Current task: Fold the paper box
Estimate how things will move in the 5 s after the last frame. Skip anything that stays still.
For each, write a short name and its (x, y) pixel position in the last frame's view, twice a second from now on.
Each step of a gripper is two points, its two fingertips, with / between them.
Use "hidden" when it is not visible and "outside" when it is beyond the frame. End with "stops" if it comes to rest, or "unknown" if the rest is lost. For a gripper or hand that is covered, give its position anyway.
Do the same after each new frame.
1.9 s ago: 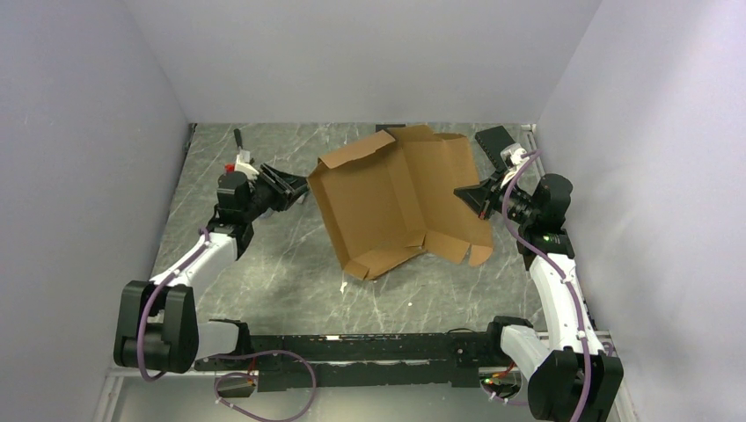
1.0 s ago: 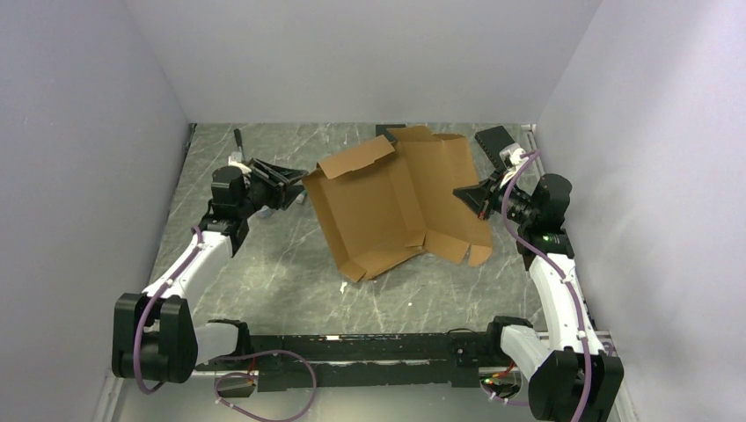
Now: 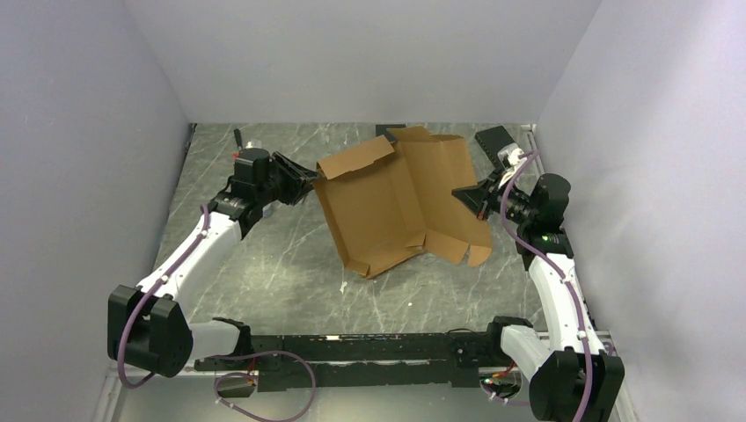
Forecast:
robot's left gripper: (312, 185)/(318, 174) (313, 182)/(319, 168) (310, 181)/(315, 167) (311, 181)/(314, 167) (310, 182)/(314, 168) (309, 181)/(312, 167) (313, 179)/(317, 164) (314, 175)/(319, 160) stops
robot's right gripper: (453, 190)/(453, 190) (451, 191)/(452, 191) (450, 191)/(451, 191) (450, 191)/(450, 191) (449, 191)/(450, 191) (449, 191)/(449, 191) (449, 191)/(449, 191) (448, 192)/(448, 191) (445, 194)/(445, 194) (444, 198)/(444, 198) (441, 204)/(441, 203)

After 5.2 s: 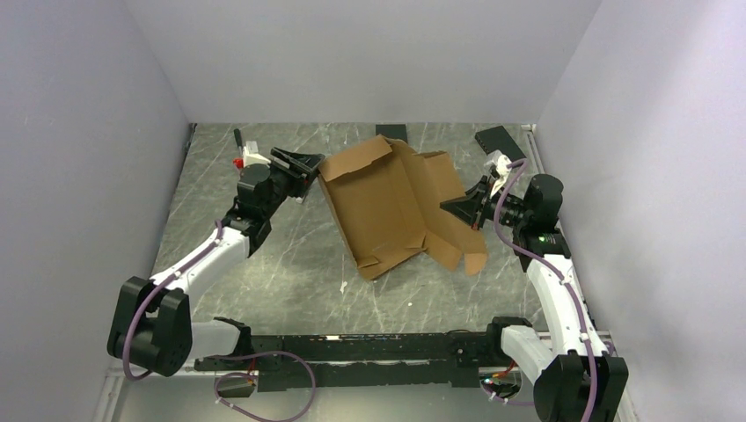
robot's left gripper: (317, 171)/(323, 156) (320, 170)/(326, 156) (322, 169)/(330, 156) (323, 171)/(332, 159) (322, 172)/(332, 161) (309, 174)/(321, 162) (303, 184)/(320, 167) (313, 195)/(326, 174) (323, 195)/(336, 172) (324, 186)/(337, 162) (323, 186)/(337, 162)

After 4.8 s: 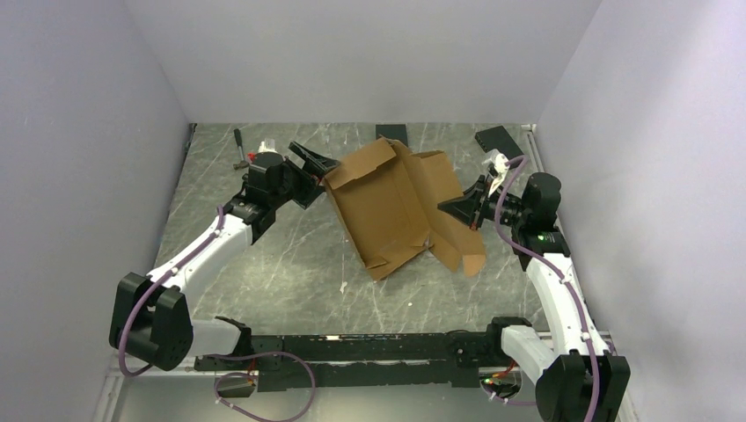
robot's left gripper: (324, 187)/(337, 162) (322, 186)/(336, 163) (322, 186)/(340, 166) (319, 188)/(338, 171) (317, 186)/(336, 171) (316, 185)/(336, 172) (317, 185)/(336, 175) (317, 184)/(330, 178) stops
robot's right gripper: (438, 204)/(438, 204) (436, 206)/(436, 205) (437, 203)/(437, 203) (436, 202)/(436, 202) (436, 202)/(436, 201) (435, 201)/(436, 200) (432, 202)/(432, 202) (431, 202)/(431, 202) (429, 203)/(429, 203) (426, 204)/(426, 203) (422, 204)/(422, 204)

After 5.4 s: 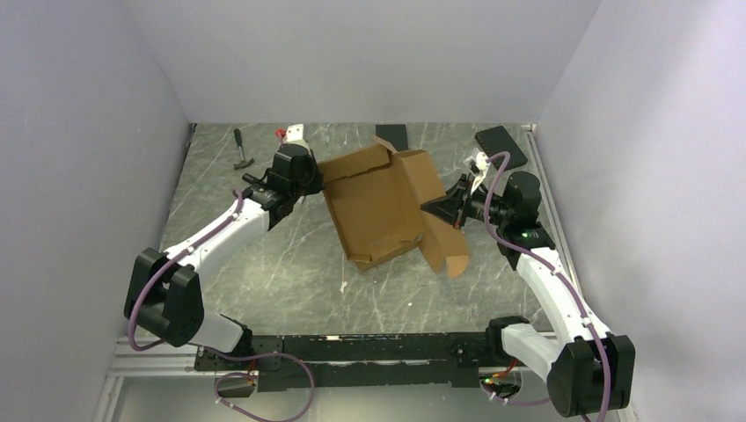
brown cardboard box: (395, 206) (394, 205) (393, 206) (398, 209) (409, 215) (412, 219) (414, 221) (417, 223) (418, 225) (418, 231) (418, 241)
robot's left gripper: (321, 177)/(322, 176) (326, 174)/(327, 173) (328, 172)/(328, 172) (327, 171)/(327, 171) (329, 171)/(329, 171) (334, 173)/(334, 173) (340, 176)/(340, 176) (342, 177)/(342, 177) (342, 179)/(342, 179) (346, 182)/(346, 182) (351, 192)/(351, 192)
robot's right gripper: (421, 205)/(421, 205) (418, 207)/(418, 207) (417, 208)/(417, 207) (424, 212)/(436, 193) (447, 184)/(469, 151) (421, 177)/(432, 138) (388, 187)/(392, 158) (379, 176)/(380, 165) (380, 171)/(380, 170) (382, 175)/(382, 174) (385, 186)/(385, 185)

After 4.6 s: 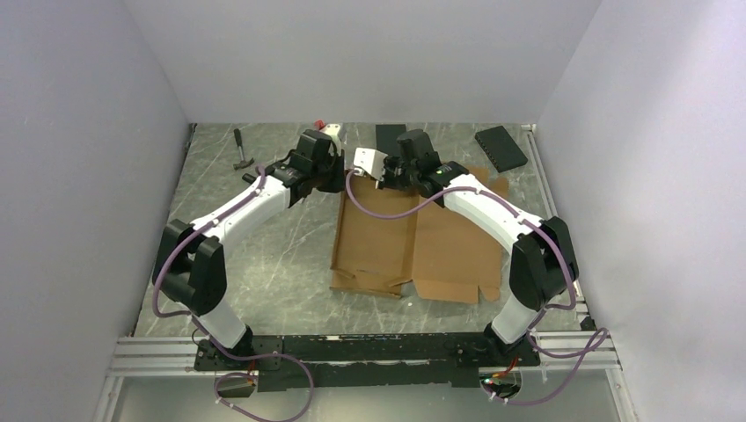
brown cardboard box: (418, 233) (418, 244) (418, 249) (416, 250) (415, 252) (415, 253) (414, 253) (414, 253) (414, 253) (418, 247) (404, 230)
robot's left gripper: (348, 184)/(348, 184) (351, 195)/(351, 195) (353, 194)/(353, 194) (354, 194)/(354, 194) (352, 198)/(354, 198) (347, 195)/(360, 194) (342, 166)/(365, 174) (376, 171)/(385, 195) (387, 186)/(389, 203) (386, 202)/(386, 202) (352, 198)/(352, 198)
robot's right gripper: (383, 176)/(383, 176) (385, 189)/(385, 188) (383, 195)/(386, 187) (384, 193)/(384, 193) (384, 202)/(387, 193) (385, 206)/(393, 186) (406, 194)/(417, 166) (426, 221)/(435, 192) stops

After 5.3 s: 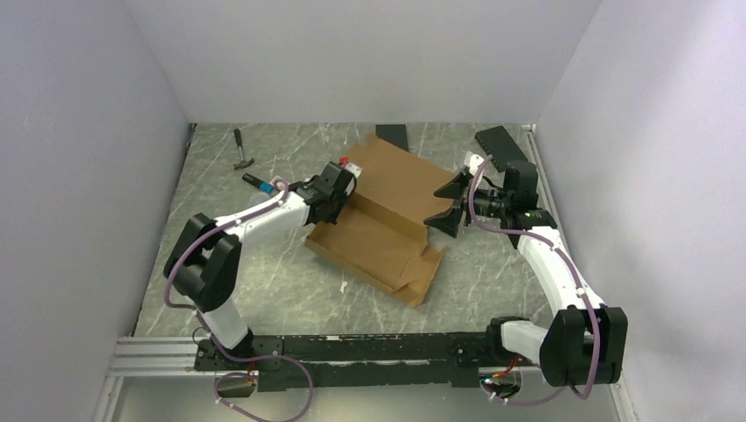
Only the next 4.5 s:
brown cardboard box: (386, 218) (354, 206) (345, 207) (345, 207) (345, 207) (344, 207) (343, 205) stops
robot's left gripper: (326, 212)/(326, 212) (304, 236)/(304, 236) (310, 248)/(310, 248) (310, 248)/(310, 248) (308, 254)/(315, 251) (304, 251)/(322, 244) (339, 239)/(358, 239) (368, 222)/(374, 223) (369, 231)/(370, 231) (371, 228)/(371, 228)
robot's right gripper: (424, 220)/(434, 194) (417, 217)/(432, 199) (418, 218)/(435, 206) (416, 208)/(428, 201) (421, 206)/(422, 205) (420, 206)/(421, 206) (420, 197)/(420, 197) (413, 197)/(414, 197) (408, 199)/(408, 199) (399, 204)/(399, 204)

